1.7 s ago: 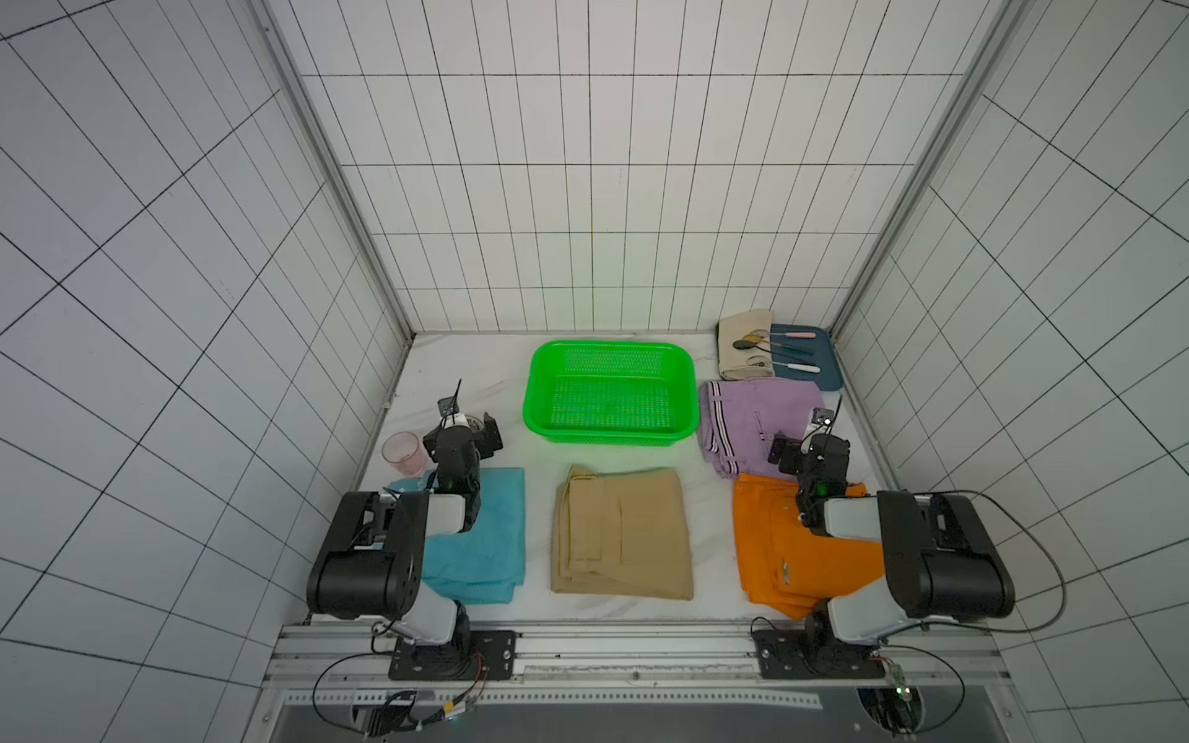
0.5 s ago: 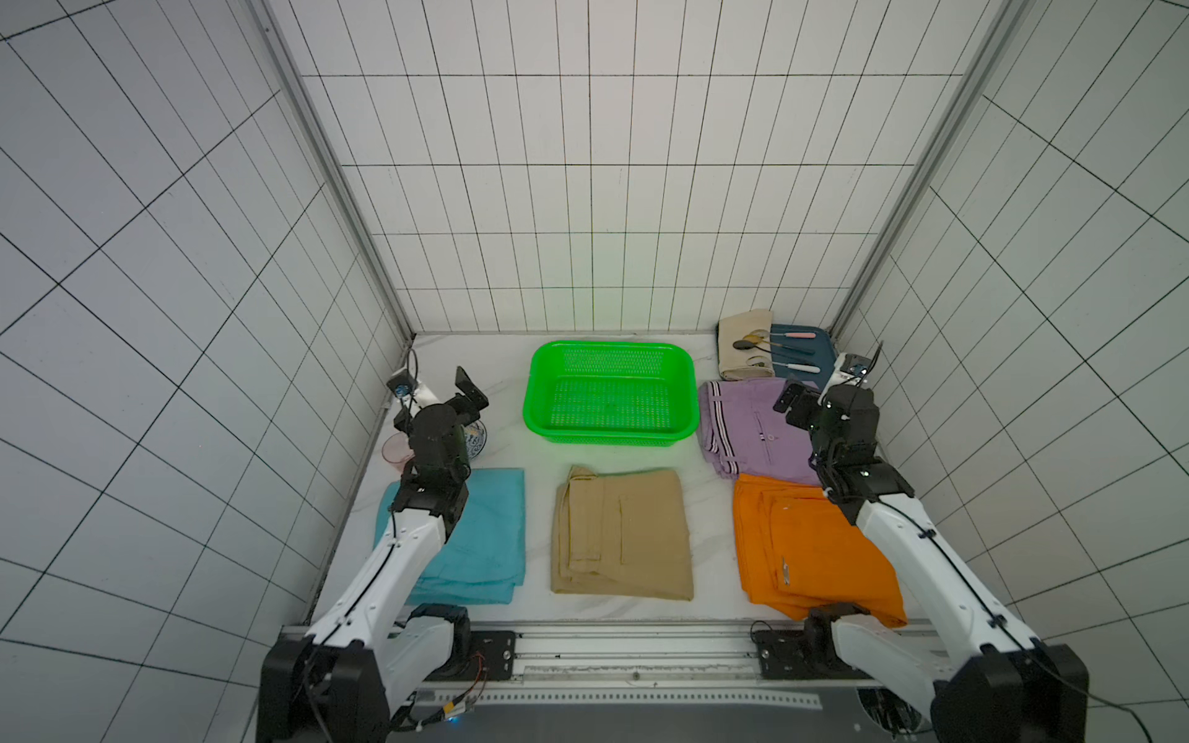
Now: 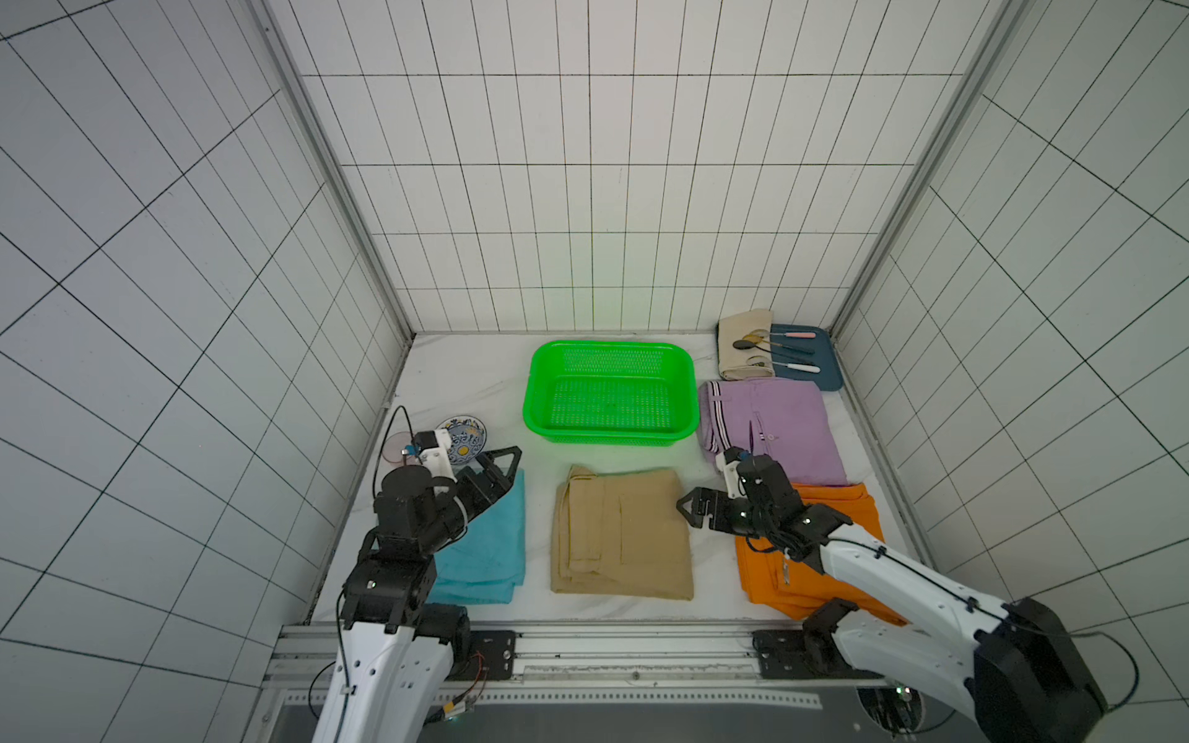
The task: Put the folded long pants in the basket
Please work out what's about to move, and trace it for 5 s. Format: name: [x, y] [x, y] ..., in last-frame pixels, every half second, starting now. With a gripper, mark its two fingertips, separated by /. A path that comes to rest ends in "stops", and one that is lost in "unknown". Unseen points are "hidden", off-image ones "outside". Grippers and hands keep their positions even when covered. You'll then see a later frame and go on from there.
folded tan pants: [622, 533] [627, 531] [632, 528] [637, 526] [636, 525] [633, 465] [629, 392] [623, 394] stops
robot's left gripper: [492, 473]/[518, 450] [526, 515]/[546, 489] [559, 538]/[587, 515] [600, 504]/[602, 503] [593, 510]/[597, 508] [576, 448]/[581, 446] [578, 367]/[582, 364] [572, 373]/[575, 370] [575, 379]/[578, 376] [578, 390]/[583, 386] [549, 391]/[576, 373]
robot's right gripper: [677, 505]/[714, 512] [662, 508]/[664, 508] [678, 509]/[682, 510] [680, 509]/[684, 510] [681, 512]/[686, 512] [684, 434]/[689, 434] [677, 354]/[681, 355] [656, 364]/[660, 366] [655, 370]/[659, 371] [658, 385]/[663, 387] [657, 368]/[688, 373]

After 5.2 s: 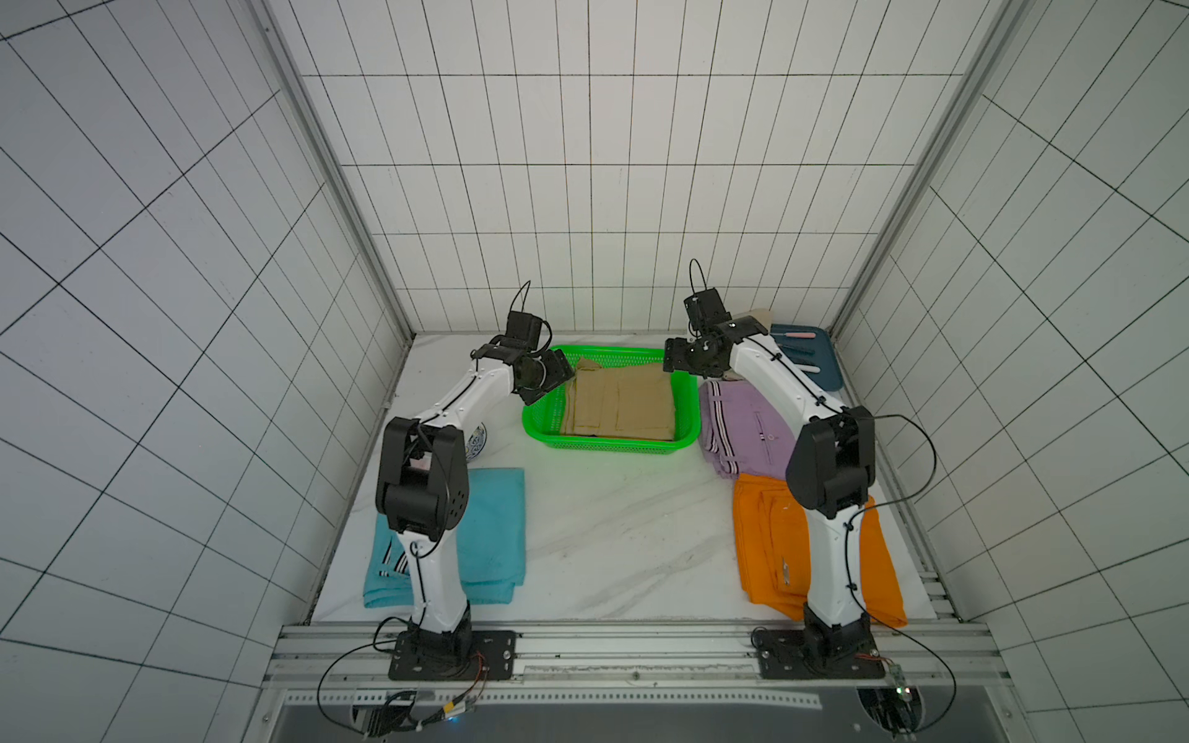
folded turquoise pants: [450, 537] [450, 537] [450, 537] [450, 537] [450, 537] [461, 539] [561, 539] [605, 531] [618, 525] stops
robot's left gripper: [547, 391]/[574, 373] [574, 411]/[598, 393] [546, 394]/[573, 372] [482, 500]/[511, 484] [463, 537]/[498, 526] [466, 540]/[501, 531] [510, 538]/[535, 524] [525, 532]/[550, 508] [552, 502]/[572, 485] [564, 498]/[566, 497] [554, 487]/[555, 487]
robot's right gripper: [665, 362]/[698, 366] [646, 390]/[673, 392] [647, 343]/[686, 346] [581, 519]/[615, 504] [507, 533]/[538, 522] [514, 524]/[516, 524] [632, 536]/[634, 535] [682, 522]/[684, 522] [682, 527]/[684, 527] [680, 524]/[681, 524] [677, 500]/[679, 500]

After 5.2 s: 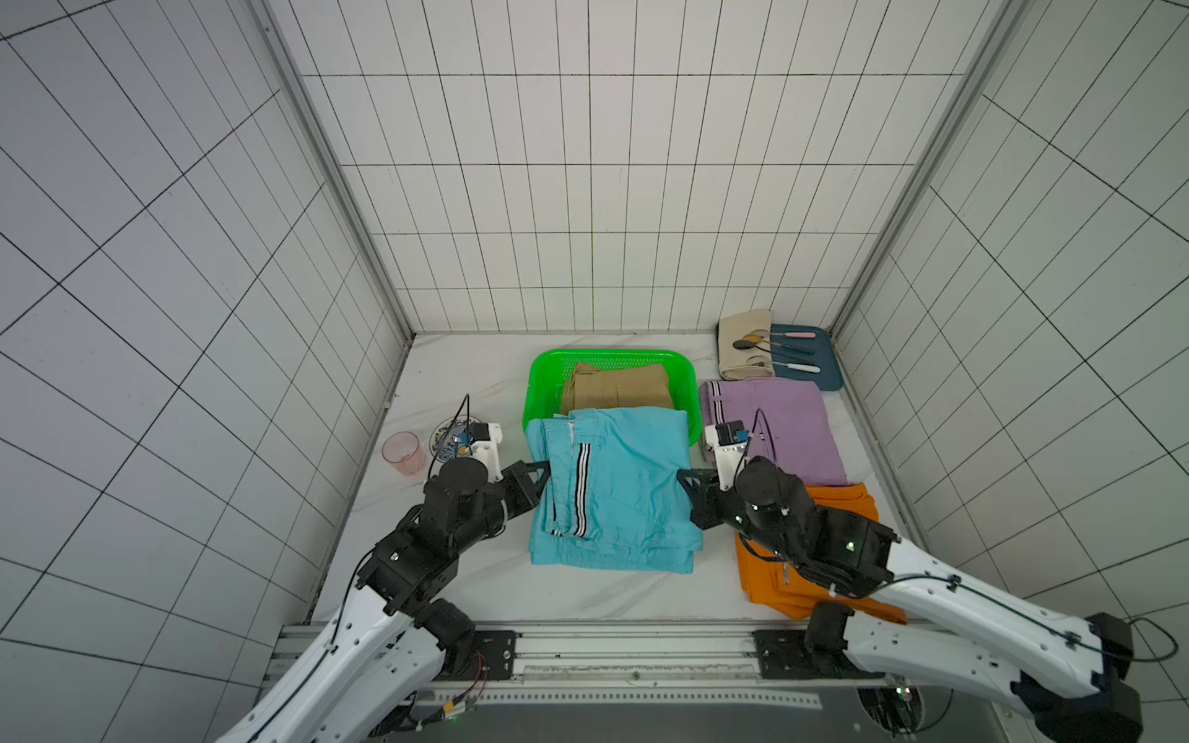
folded turquoise pants: [613, 490] [630, 414] [629, 389] [621, 393] [617, 400] stops
robot's left gripper: [549, 466]/[551, 466] [565, 396]/[566, 395] [572, 382]/[573, 381] [562, 386]/[563, 384] [559, 392]/[561, 391] [555, 403]/[573, 387] [572, 373]/[583, 366] [580, 382]/[581, 382] [567, 388]/[568, 388] [577, 414]/[577, 413] [572, 404]/[589, 393]
robot's right gripper: [681, 472]/[683, 472] [694, 392]/[696, 392] [682, 373]/[683, 373] [669, 386]/[671, 386] [671, 390]/[673, 390] [659, 398]/[678, 401] [664, 356]/[687, 357] [645, 376]/[663, 376] [655, 375]/[676, 375] [639, 417]/[658, 416] [637, 414]/[662, 414]

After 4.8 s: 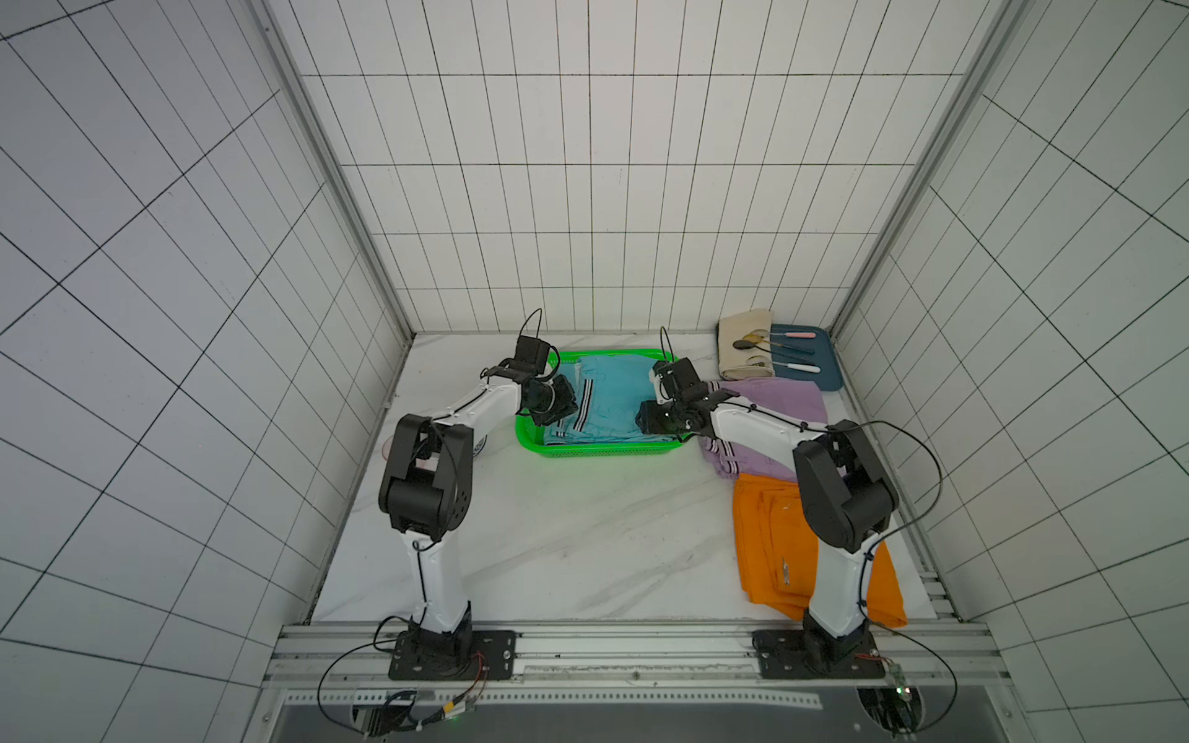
folded orange pants: [814, 550] [814, 550] [814, 550] [814, 550] [794, 551] [703, 538] [657, 528] [640, 522] [632, 525] [633, 499] [631, 433]
robot's left gripper: [575, 409]/[579, 406] [596, 482]/[632, 475] [660, 551]/[699, 551] [729, 545]/[760, 542] [741, 546]/[744, 546] [634, 527]/[637, 526] [585, 524]/[588, 523] [579, 527]/[583, 526] [569, 528]/[572, 527] [565, 493]/[568, 492] [565, 409]/[568, 407]
robot's right gripper: [636, 420]/[654, 420] [680, 411]/[720, 410] [731, 463]/[778, 464] [740, 471]/[786, 472] [750, 473]/[797, 476] [724, 478]/[769, 479] [692, 506]/[731, 510] [676, 492]/[686, 495] [672, 501]/[676, 502] [686, 479]/[691, 479] [690, 403]/[695, 402]

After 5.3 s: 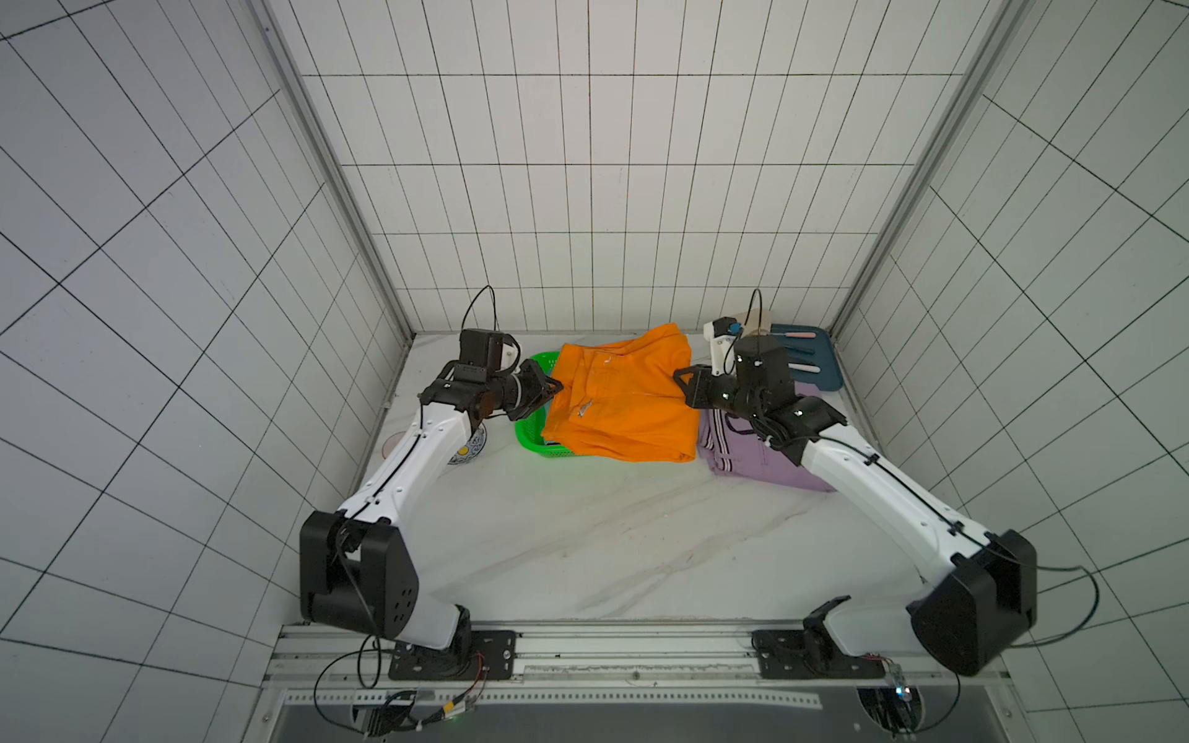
robot's left gripper: [557, 387]/[559, 385] [554, 382]/[556, 380] [550, 388]/[552, 385] [546, 387]/[548, 384] [535, 398]/[550, 380] [583, 390]/[584, 389] [583, 420]/[584, 420] [573, 412]/[573, 412] [569, 350]/[569, 349] [564, 372]/[564, 372] [550, 399]/[570, 380]
robot's right gripper: [679, 373]/[684, 373] [659, 377]/[663, 377] [651, 376]/[655, 376] [647, 362]/[651, 361] [644, 373]/[659, 372] [641, 368]/[663, 364] [632, 412]/[647, 410] [643, 404]/[661, 402] [641, 355]/[655, 354] [637, 366]/[649, 366] [659, 363]/[695, 364]

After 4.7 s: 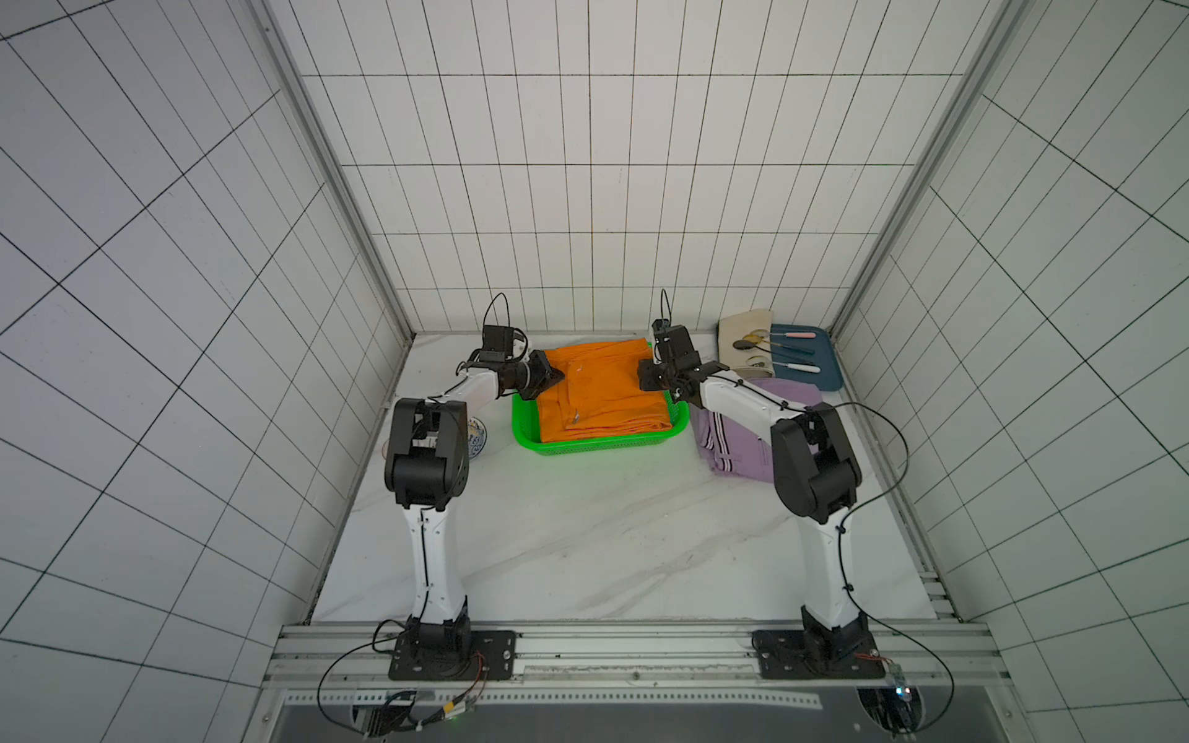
folded purple pants: [765, 431] [765, 431] [765, 431] [763, 426] [758, 409] [755, 446] [729, 481] [705, 491] [689, 495] [660, 497] [635, 510]
robot's left gripper: [563, 375]/[564, 374] [549, 422]/[577, 405] [542, 505]/[572, 486] [548, 507]/[578, 488] [548, 507]/[579, 488] [550, 506]/[579, 487] [583, 520]/[614, 504] [620, 513]/[649, 495] [632, 503]/[647, 493] [613, 497]/[615, 495] [579, 507]/[581, 505]
robot's right gripper: [639, 369]/[660, 368] [685, 381]/[721, 388] [749, 443]/[772, 472] [763, 441]/[775, 471] [755, 446]/[756, 448] [765, 478]/[766, 480] [749, 526]/[750, 528] [727, 539]/[728, 541] [704, 543]/[705, 544] [663, 538]/[681, 545] [669, 516]/[700, 513]

